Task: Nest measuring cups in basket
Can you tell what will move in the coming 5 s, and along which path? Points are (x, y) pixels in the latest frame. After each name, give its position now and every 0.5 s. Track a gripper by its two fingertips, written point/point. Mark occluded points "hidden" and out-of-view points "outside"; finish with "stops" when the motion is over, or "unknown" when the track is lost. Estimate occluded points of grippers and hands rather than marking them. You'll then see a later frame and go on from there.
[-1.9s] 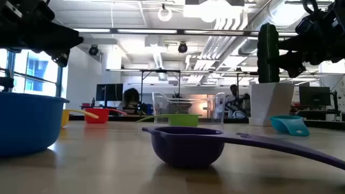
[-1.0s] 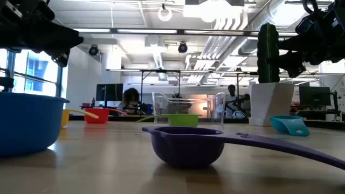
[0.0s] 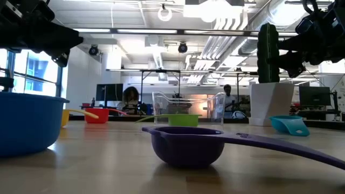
robot's left gripper: (82, 39)/(78, 34) (82, 39)/(78, 35) (84, 41)/(82, 35) (90, 47)/(89, 41) (90, 49)/(89, 42) (91, 38)/(91, 30) (94, 9)/(95, 3) (102, 35)/(105, 32) (102, 67)/(105, 65) (99, 91)/(103, 91) (96, 101)/(101, 101)
robot's right gripper: (276, 48)/(266, 62) (276, 48)/(266, 62) (276, 48)/(266, 62) (276, 48)/(266, 62) (276, 48)/(266, 62) (276, 45)/(265, 60) (272, 12)/(263, 35) outside/(270, 17) (277, 0)/(270, 22) (274, 4)/(267, 26) (269, 14)/(265, 35)

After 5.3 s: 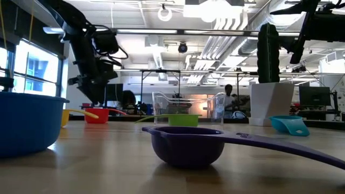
red measuring cup: (99, 115) (99, 115) (96, 115) (104, 108) (122, 81) (150, 37) (153, 27) (155, 29) (160, 39) (165, 50) (170, 61)
robot's left gripper: (98, 105)/(102, 105) (95, 112)/(100, 112) (98, 112)/(98, 112) (105, 106)/(105, 106) (122, 76)/(122, 76) (144, 32)/(144, 32) (146, 21)/(146, 20) (145, 20)/(145, 20) (155, 43)/(155, 43) (152, 57)/(151, 57) (151, 59)/(151, 59)
robot's right gripper: (269, 14)/(265, 35) (269, 14)/(265, 35) (269, 15)/(265, 36) (269, 14)/(265, 36) (270, 12)/(265, 33) outside/(268, 10) outside outside/(233, 8) (220, 20)/(230, 44) (209, 43)/(225, 67) (184, 24)/(195, 52)

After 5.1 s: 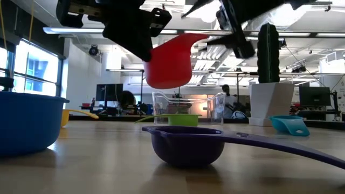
red measuring cup: (170, 63) (171, 63) (173, 63) (175, 63) (178, 64) (183, 63) (188, 63) (232, 48) (307, 21) hidden hidden
robot's left gripper: (151, 59)/(151, 59) (152, 60)/(152, 60) (154, 60)/(154, 60) (156, 61)/(155, 61) (162, 56)/(160, 57) (165, 54)/(159, 55) (176, 41)/(171, 40) (178, 31)/(174, 29) (179, 31)/(176, 29) (185, 36)/(184, 34) (188, 36)/(189, 33)
robot's right gripper: (181, 17)/(192, 45) (178, 32)/(196, 54) (175, 57)/(196, 77) (180, 63)/(192, 74) (186, 70)/(187, 71) (191, 73)/(191, 73) (198, 76)/(198, 76) (216, 67)/(216, 67) (308, 42)/(308, 42) outside outside

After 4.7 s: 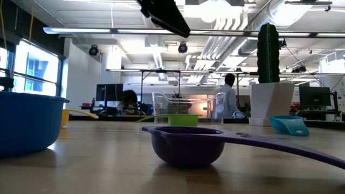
robot's left gripper: (188, 36)/(189, 33) (188, 37)/(188, 34) (188, 37)/(188, 33) (187, 37)/(188, 34) (187, 37)/(188, 34) (187, 37)/(188, 34) (187, 37)/(188, 34) (187, 37)/(188, 34) (176, 38)/(176, 35) (130, 35)/(131, 29) (58, 52)/(61, 46)
robot's right gripper: outside outside outside outside outside outside outside outside outside outside/(343, 74) (306, 75)/(305, 78)

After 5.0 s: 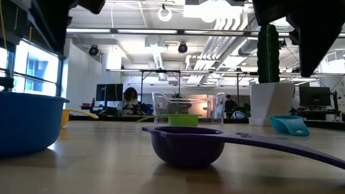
large blue measuring cup: (24, 123) (24, 123) (24, 123) (28, 119) (81, 52) (135, 60) (146, 80) (129, 106) (133, 115) (134, 119) (134, 120)
robot's left gripper: (58, 52)/(61, 46) (35, 66)/(36, 56) (21, 103)/(19, 96) (22, 124)/(22, 122) (99, 83)/(99, 83) (157, 75)/(157, 75) (137, 94)/(137, 94) (131, 113)/(131, 112) (134, 113)/(135, 112) (134, 113)/(137, 112) (130, 103)/(132, 100)
robot's right gripper: (306, 75)/(305, 78) (289, 70)/(291, 74) (288, 67)/(291, 72) (286, 64)/(289, 69) (280, 58)/(283, 64) (225, 38)/(230, 44) (211, 51)/(216, 56) (213, 56)/(218, 61) (218, 57)/(222, 62) (216, 58)/(220, 63) (213, 58)/(218, 62)

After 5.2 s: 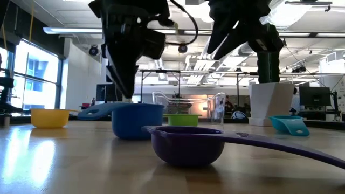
large blue measuring cup: (133, 120) (133, 120) (133, 120) (133, 120) (133, 120) (133, 120) (136, 120) (141, 120) (163, 92) (204, 58) (236, 51)
robot's left gripper: (130, 97)/(131, 93) (116, 66)/(116, 63) (97, 38)/(97, 35) (95, 29)/(95, 26) (87, 33)/(86, 30) stops
robot's right gripper: (210, 55)/(214, 59) (174, 22)/(178, 28) outside outside (145, 43)/(151, 47) (151, 82)/(164, 88) (154, 112)/(171, 116) (163, 115)/(164, 116) (175, 85)/(175, 85) (205, 54)/(205, 54) (251, 43)/(251, 43)

